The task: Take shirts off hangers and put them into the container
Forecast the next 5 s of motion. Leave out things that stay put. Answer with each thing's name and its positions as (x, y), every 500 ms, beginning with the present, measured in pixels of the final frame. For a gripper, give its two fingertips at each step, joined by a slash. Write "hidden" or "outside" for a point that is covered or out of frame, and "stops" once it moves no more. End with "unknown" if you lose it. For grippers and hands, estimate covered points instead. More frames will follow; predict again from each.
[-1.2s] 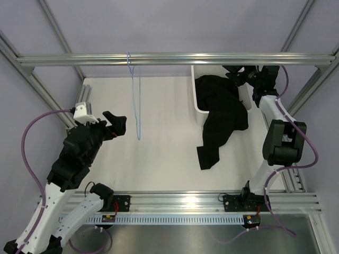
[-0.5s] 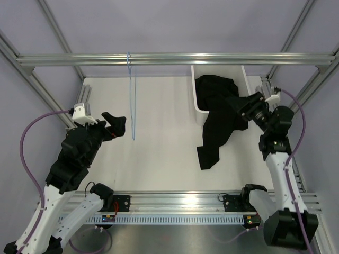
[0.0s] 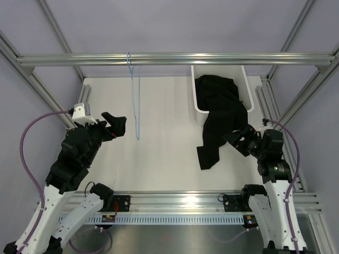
black shirt: (219, 113) (219, 113) (219, 113) (219, 113) (219, 112) (220, 108) (218, 104) (222, 100) (223, 93) (224, 84) (223, 84)
robot's left gripper: (107, 121)/(125, 117) (108, 122)/(126, 117) (108, 122)/(126, 118) (107, 122)/(125, 118) (107, 122)/(124, 118) (106, 122)/(124, 118) (107, 122)/(125, 118) (107, 122)/(125, 119) (111, 124)/(129, 121) (113, 121)/(131, 118) (114, 122)/(132, 119)
robot's right gripper: (223, 136)/(231, 143) (211, 155)/(221, 161) (211, 158)/(221, 163) (210, 158)/(215, 160) (211, 158)/(211, 158) (207, 137)/(207, 137) (207, 110)/(207, 110) (223, 80)/(223, 80) (223, 62)/(223, 62) (228, 40)/(228, 40) (230, 29)/(230, 29)

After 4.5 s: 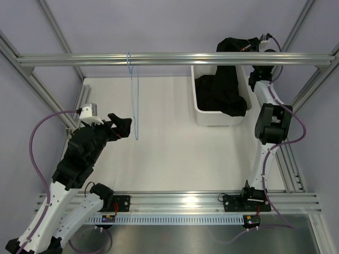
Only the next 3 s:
black shirt: (224, 84) (223, 84) (222, 87) (221, 91) (220, 94) stops
robot's right gripper: (228, 39)/(228, 39) (230, 30)/(230, 30) (225, 55)/(225, 55) (227, 59)/(228, 67) (227, 76)/(231, 85) (234, 81)/(240, 90) (229, 101)/(235, 109)

